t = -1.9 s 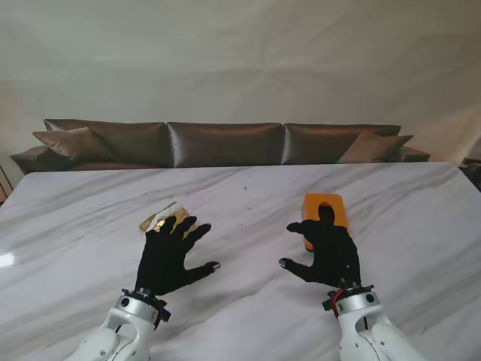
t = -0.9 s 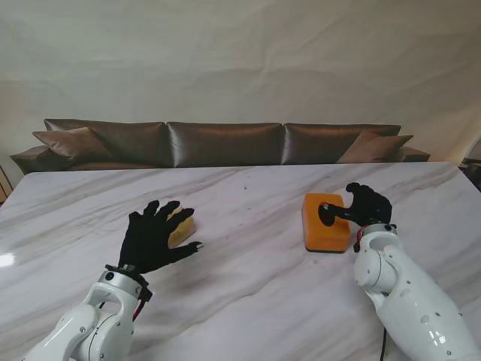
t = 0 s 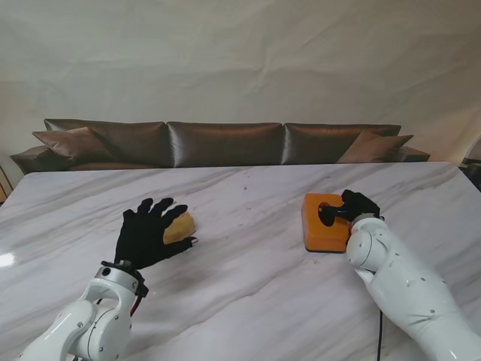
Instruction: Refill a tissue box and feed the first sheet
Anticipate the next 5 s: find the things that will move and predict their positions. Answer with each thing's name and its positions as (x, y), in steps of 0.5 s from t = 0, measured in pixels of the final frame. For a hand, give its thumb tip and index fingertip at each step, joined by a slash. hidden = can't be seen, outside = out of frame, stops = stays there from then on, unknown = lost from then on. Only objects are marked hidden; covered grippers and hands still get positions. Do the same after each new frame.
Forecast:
orange tissue box cover: (325, 223) (314, 229) (287, 238) (252, 252) (240, 263) stops
black tissue box base: (325, 229) (313, 236) (287, 245) (252, 259) (240, 270) stops
left hand: (197, 241)/(186, 208) (195, 241)/(184, 209) (187, 246)/(176, 213) (179, 251)/(167, 218) (177, 253)/(165, 220) (183, 251)/(172, 219) (187, 254)/(178, 220) (188, 255)/(179, 222) (190, 256)/(181, 223) (188, 257)/(180, 225) (184, 261)/(175, 228)
right hand: (323, 209)/(343, 195) (316, 220)/(325, 199) (287, 225)/(283, 204) (250, 240)/(240, 217) (233, 254)/(217, 232) (227, 256)/(217, 231) (231, 277)/(223, 248) (232, 284)/(225, 254) (232, 287)/(225, 255) (237, 287)/(225, 255) (241, 288)/(225, 254)

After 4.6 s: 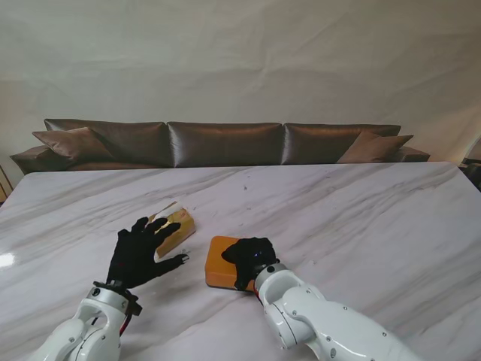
orange tissue box cover: (239, 264) (242, 259) (259, 244) (268, 235) (260, 236) (248, 240) (240, 244) (234, 246) (230, 245) (227, 242) (226, 240)
black tissue box base: (239, 271) (242, 265) (257, 251) (263, 243) (252, 244) (235, 246) (224, 248) (217, 248) (212, 247) (210, 246) (209, 245)
left hand: (188, 257)/(180, 225) (186, 262)/(177, 229) (199, 267)/(192, 231) (218, 269)/(211, 230) (235, 265)/(224, 225) (234, 265)/(224, 226) (230, 266)/(220, 230) (227, 267)/(217, 233) (227, 265)/(214, 231) (228, 264)/(212, 229) (232, 263)/(211, 226)
right hand: (238, 287)/(225, 255) (243, 286)/(228, 251) (257, 272)/(247, 234) (263, 261)/(261, 222) (253, 263)/(258, 222) (242, 269)/(253, 227) (233, 274)/(249, 237) (226, 276)/(246, 243) (221, 275)/(243, 242) (219, 273)/(241, 238) (221, 274)/(239, 235)

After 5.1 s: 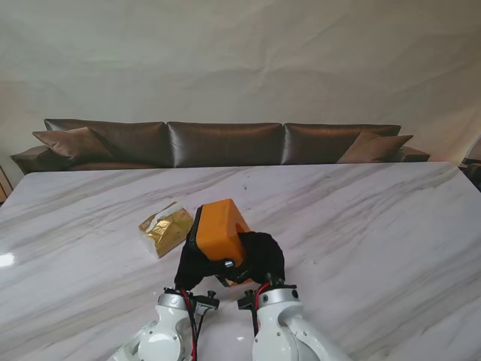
orange tissue box cover: (226, 240) (227, 241) (234, 240) (254, 235) (274, 232) (294, 230) (299, 232) stops
black tissue box base: (208, 245) (208, 247) (210, 249) (214, 250) (223, 250) (233, 250) (240, 260) (247, 270) (251, 282) (251, 289) (252, 292)
left hand: (232, 263)/(210, 226) (234, 265)/(210, 226) (238, 262)/(212, 226) (238, 261)/(223, 223) (239, 265)/(232, 225) (239, 271)/(242, 228) (246, 283)/(252, 239) (256, 296)/(261, 250) (269, 314)/(263, 262) (271, 321)/(265, 267) (274, 319)/(265, 266)
right hand: (221, 274)/(239, 235) (224, 275)/(238, 233) (229, 274)/(246, 231) (239, 261)/(266, 229) (256, 257)/(285, 227) (276, 255)/(306, 226) (281, 257)/(310, 228) stops

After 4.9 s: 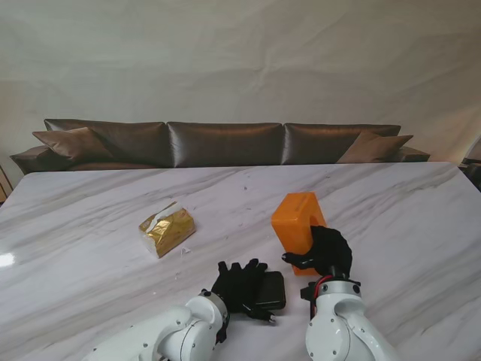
orange tissue box cover: (300, 232) (299, 232) (298, 233) (283, 229) (269, 229) (263, 232) (268, 235) (272, 237) (274, 234) (276, 234) (271, 229)
black tissue box base: (253, 290) (249, 299) (239, 306) stops
left hand: (274, 319)/(265, 265) (272, 323)/(262, 271) (262, 321)/(251, 266) (274, 292)/(253, 237) (277, 275)/(253, 225) (273, 274)/(251, 230) (273, 272)/(251, 234) (271, 269)/(251, 237) (263, 265)/(247, 231) (258, 262)/(245, 228) (256, 257)/(241, 226)
right hand: (283, 257)/(311, 228) (282, 257)/(310, 227) (280, 259)/(309, 229) (264, 247)/(295, 223) (249, 242)/(282, 223) (243, 243)/(276, 229) (248, 244)/(279, 235) (253, 244)/(281, 240) (252, 246)/(279, 240) (257, 250)/(279, 241) (261, 250)/(275, 240)

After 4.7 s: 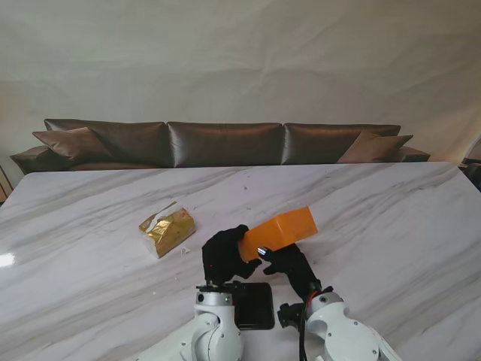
orange tissue box cover: (277, 234) (268, 225) (259, 216) (251, 213) (245, 225) (246, 233) (246, 236) (246, 240) (244, 244) stops
left hand: (259, 262)/(247, 228) (254, 254)/(237, 224) (247, 246)/(228, 217) (235, 240)/(224, 209) (226, 246)/(226, 214) (228, 251)/(233, 220) (231, 253)/(234, 223) (237, 258)/(234, 228) (239, 257)/(228, 227) (229, 247)/(210, 216) (196, 234)/(168, 199)
right hand: (259, 250)/(280, 241) (263, 250)/(272, 238) (268, 251)/(269, 236) (277, 253)/(282, 231) (282, 251)/(290, 227) (287, 251)/(295, 227) (288, 253)/(295, 230) (288, 255)/(295, 231) (287, 254)/(295, 231) (285, 253)/(293, 230) (277, 252)/(286, 229)

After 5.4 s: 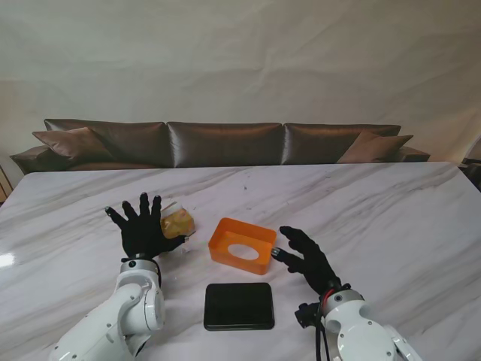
gold tissue pack: (168, 229) (168, 230) (169, 231) (168, 235) (168, 234) (185, 225) (219, 231) (245, 236) (258, 248) stops
left hand: (187, 238)/(157, 197) (190, 236)/(162, 199) (186, 247)/(166, 211) (179, 253)/(165, 217) (172, 250)/(163, 211) (184, 240)/(180, 201) (216, 241)/(218, 205) (242, 246)/(247, 210) (254, 259)/(263, 225) (262, 250)/(261, 222) (259, 235)/(261, 221)
right hand: (272, 251)/(281, 229) (276, 249)/(285, 227) (282, 246)/(291, 226) (287, 246)/(296, 226) (287, 249)/(297, 223) (278, 254)/(288, 215) (266, 261)/(272, 206) (267, 265)/(267, 210) (273, 263)/(264, 221) (273, 259)/(274, 228) (266, 256)/(276, 232)

